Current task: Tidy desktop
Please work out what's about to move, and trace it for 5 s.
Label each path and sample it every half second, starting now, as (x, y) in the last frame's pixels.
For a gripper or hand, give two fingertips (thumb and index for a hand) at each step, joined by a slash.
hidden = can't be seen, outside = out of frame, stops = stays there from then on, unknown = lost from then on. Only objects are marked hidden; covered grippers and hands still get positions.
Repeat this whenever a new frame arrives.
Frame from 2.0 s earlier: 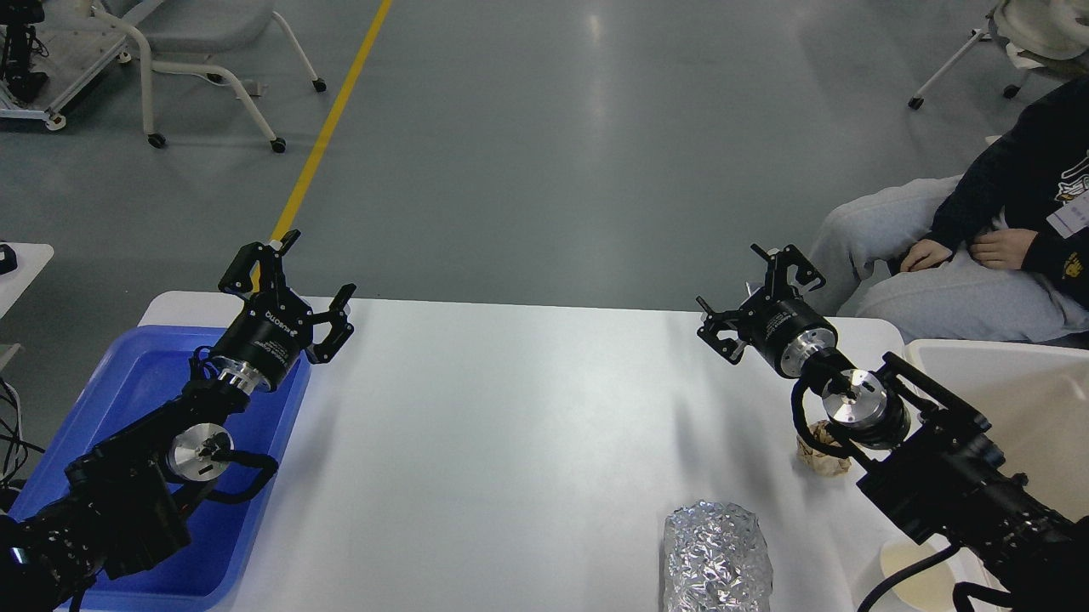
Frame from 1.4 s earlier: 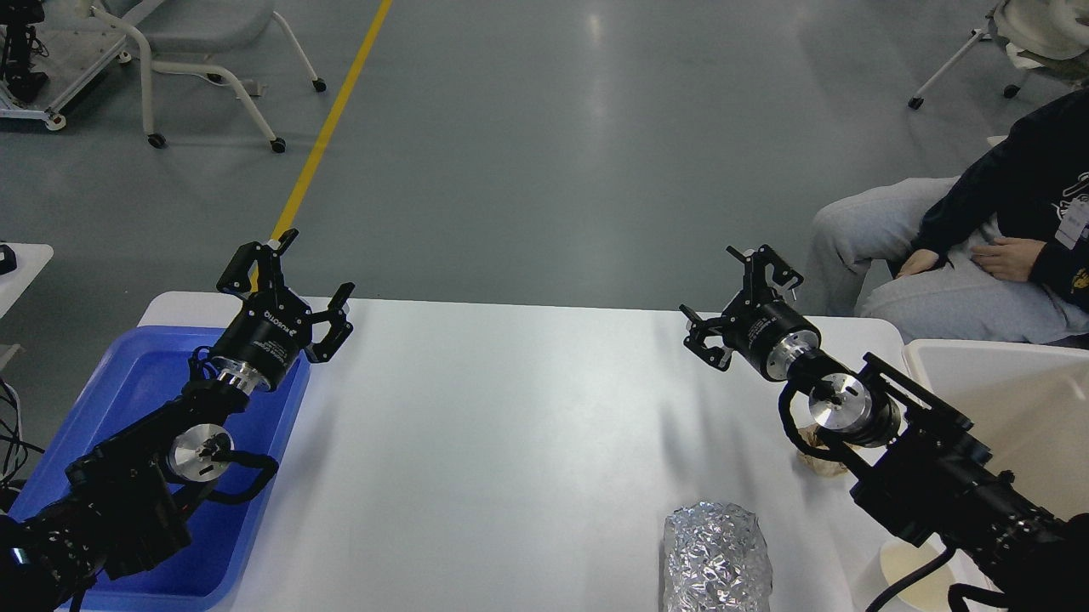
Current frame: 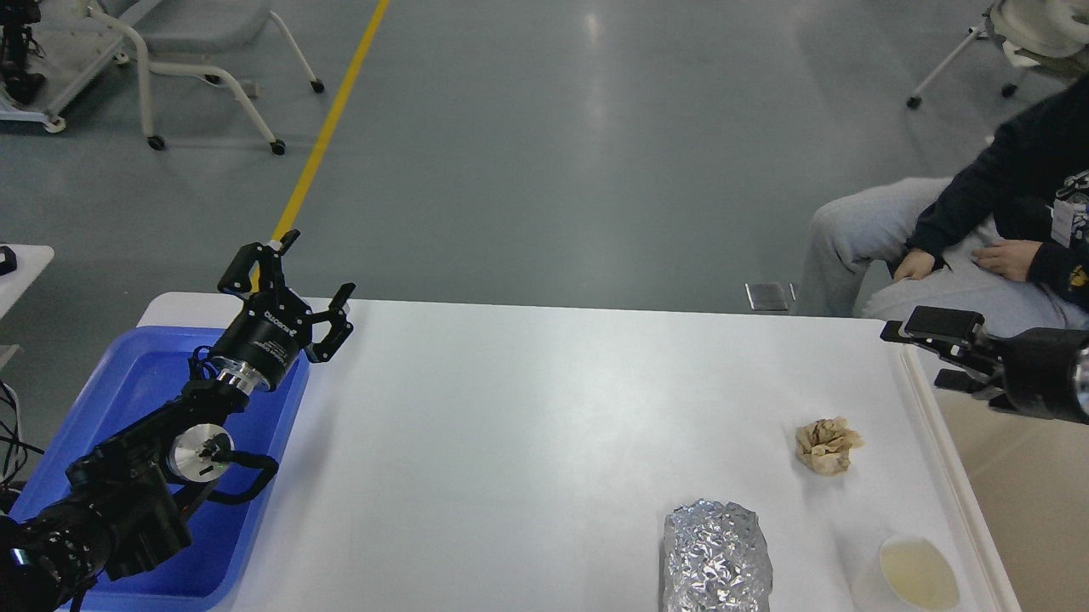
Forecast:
white paper cup: (907, 578) (907, 578) (907, 578) (907, 578) (907, 578) (907, 578) (907, 578) (908, 578) (915, 576) (936, 565) (1008, 500)
robot's right gripper: (874, 303)/(916, 348) (966, 375)/(1025, 412) (988, 458)/(1061, 478) (986, 508)/(1061, 524) (948, 523)/(1019, 534) (915, 545)/(982, 555) (896, 549)/(959, 557) (909, 549)/(927, 550) (926, 558)/(926, 558) (941, 551)/(941, 551) (1020, 492)/(1020, 492)

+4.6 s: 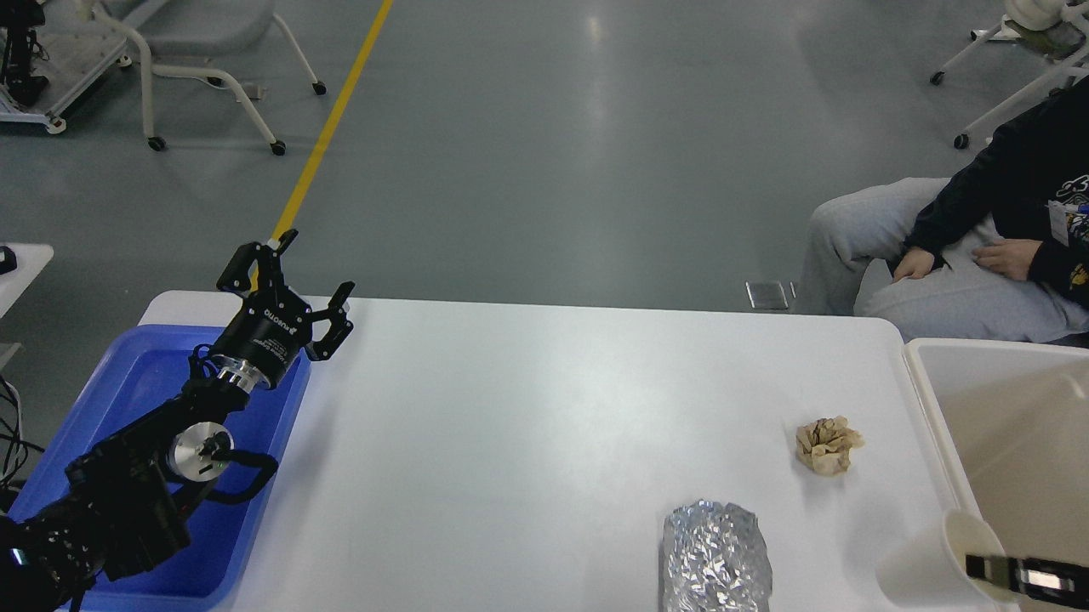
white paper cup: (941, 563) (1023, 485) (1087, 391) (1087, 310) (1087, 341) (1087, 422) (1087, 471) hidden hidden hidden hidden
hand on the right: (990, 241)/(973, 253) (990, 241)/(973, 253) (990, 241)/(973, 253) (990, 241)/(973, 253) (990, 241)/(973, 253) (990, 241)/(973, 253) (990, 241)/(973, 253) (990, 241)/(973, 253) (990, 241)/(973, 253) (990, 241)/(973, 253) (1056, 162)/(1047, 174)
robot's right gripper: (953, 546)/(953, 546) (1034, 477)/(1034, 477) outside outside outside outside outside outside outside/(1087, 452) (1040, 202)/(970, 258) (881, 121)/(812, 177)

